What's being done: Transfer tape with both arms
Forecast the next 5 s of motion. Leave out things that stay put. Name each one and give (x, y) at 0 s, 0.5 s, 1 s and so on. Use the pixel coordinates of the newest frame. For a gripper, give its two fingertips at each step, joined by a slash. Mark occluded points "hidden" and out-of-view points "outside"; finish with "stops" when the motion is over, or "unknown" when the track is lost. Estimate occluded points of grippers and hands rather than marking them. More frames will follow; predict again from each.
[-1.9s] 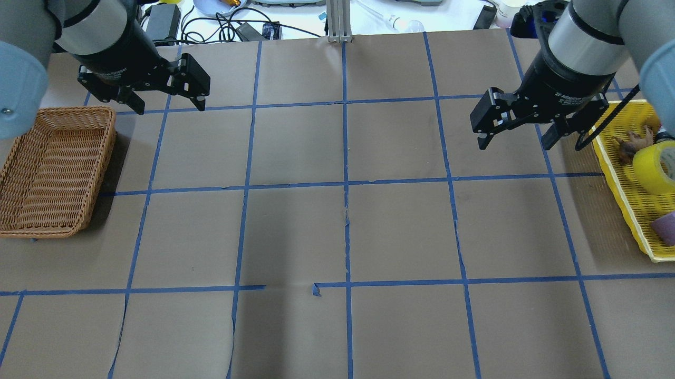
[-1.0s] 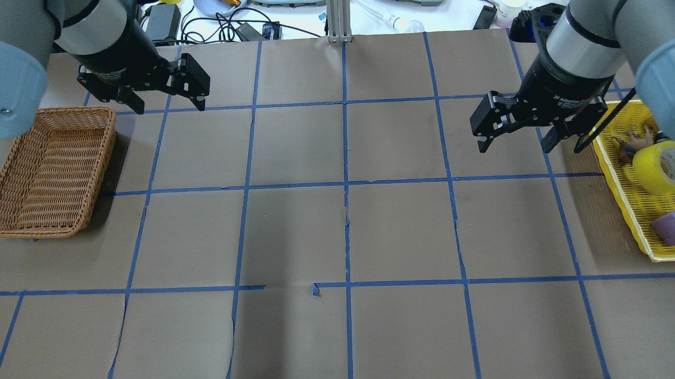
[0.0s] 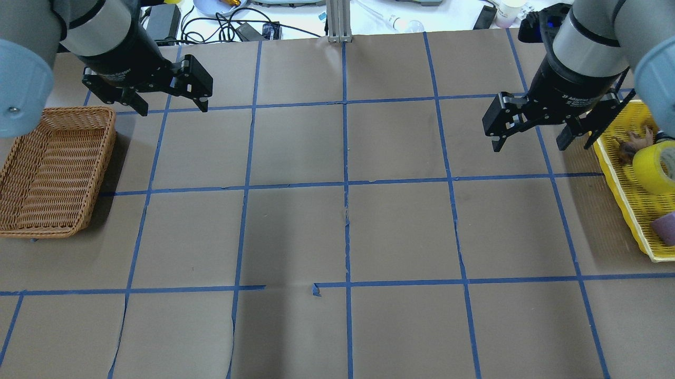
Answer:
robot's right gripper: (499, 145)/(559, 144) (494, 145)/(554, 144) (486, 150)/(545, 149) (480, 155)/(537, 155) (481, 158)/(538, 158) (483, 160)/(541, 159) (483, 161)/(541, 160) (482, 167)/(540, 166) (482, 164)/(539, 164) (493, 153)/(550, 150) (591, 127)/(649, 124)

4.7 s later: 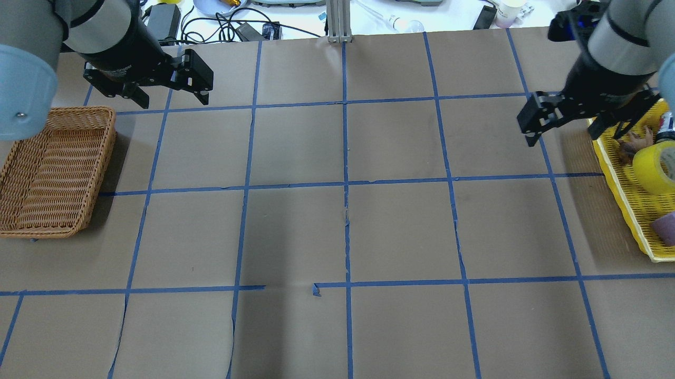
yellow tape roll: (658, 167) (658, 167) (658, 167) (658, 167) (658, 167) (660, 161) (642, 145) (568, 143) (445, 167) (375, 202) (354, 228)
robot's right gripper: (530, 141)/(588, 136) (627, 118)/outside (645, 115)/outside (637, 131)/outside (635, 141)/(671, 152) (646, 146)/(656, 149) (644, 130)/(654, 133) (545, 113)/(554, 118) (417, 141)/(424, 147) (353, 184)/(360, 190) (332, 211)/(339, 216)

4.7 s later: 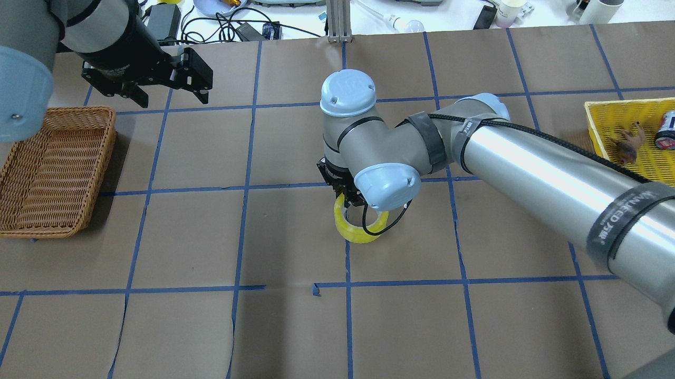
yellow tape roll: (361, 217) (349, 236) (348, 240) (349, 242) (349, 242) (349, 242) (349, 242) (349, 242) (349, 242) (349, 242) (348, 235)
robot's left gripper: (149, 103)/(204, 98) (150, 103)/(204, 99) (149, 102)/(204, 97) (145, 98)/(201, 93) (144, 106)/(200, 101) (146, 124)/(202, 119) (203, 139)/(255, 136) (266, 190)/(308, 188) (290, 225)/(330, 223) (305, 234)/(343, 232) (320, 237)/(335, 237)
robot's right gripper: (342, 198)/(349, 203) (329, 217)/(336, 223) (332, 227)/(339, 233) (322, 199)/(347, 220) (377, 138)/(415, 160) (457, 117)/(510, 128) (466, 121)/(522, 125) (475, 124)/(531, 123) stops

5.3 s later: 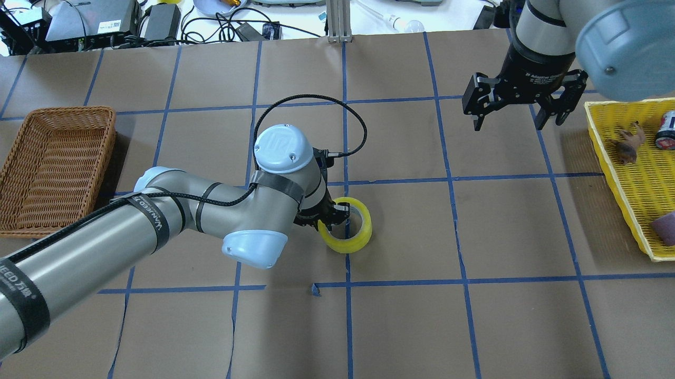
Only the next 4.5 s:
yellow tape roll: (345, 224) (263, 161) (175, 152) (85, 149) (60, 155) (66, 164) stops
robot's left gripper: (320, 227)/(329, 226) (249, 168)/(259, 168) (121, 130)/(130, 131) (43, 139)/(51, 140) (40, 151)/(48, 153) (42, 155)/(52, 158) (47, 136)/(71, 146) (91, 122)/(117, 131) (137, 112)/(174, 116) (127, 106)/(182, 106)

